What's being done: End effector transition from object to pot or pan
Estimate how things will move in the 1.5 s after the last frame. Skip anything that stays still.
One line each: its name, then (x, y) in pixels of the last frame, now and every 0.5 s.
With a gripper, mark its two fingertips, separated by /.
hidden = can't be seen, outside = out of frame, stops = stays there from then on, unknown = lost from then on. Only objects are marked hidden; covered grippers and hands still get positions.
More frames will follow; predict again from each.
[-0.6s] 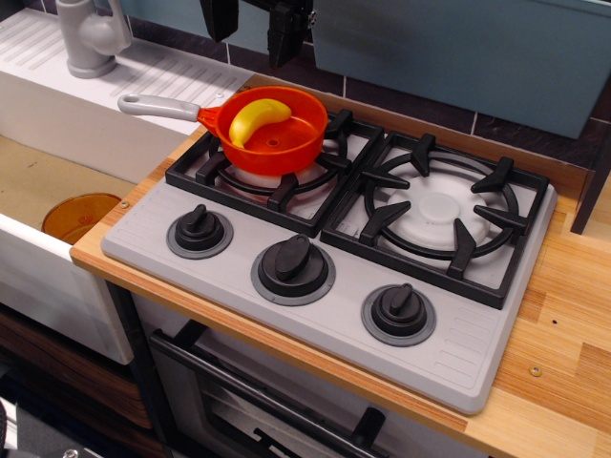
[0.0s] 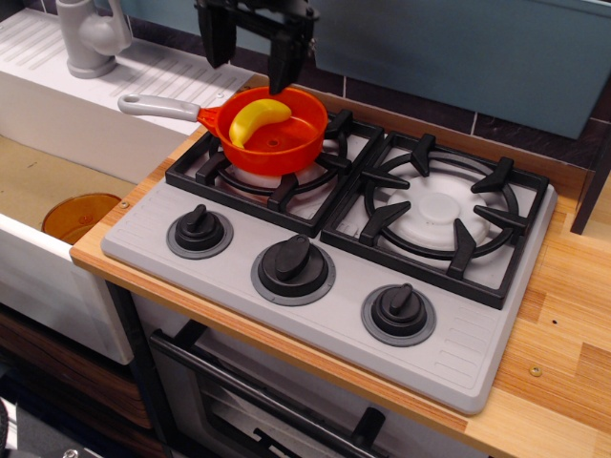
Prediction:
black gripper: (217, 67)/(277, 94) (276, 91)/(341, 122) (275, 122)/(338, 152) (269, 150)/(330, 178)

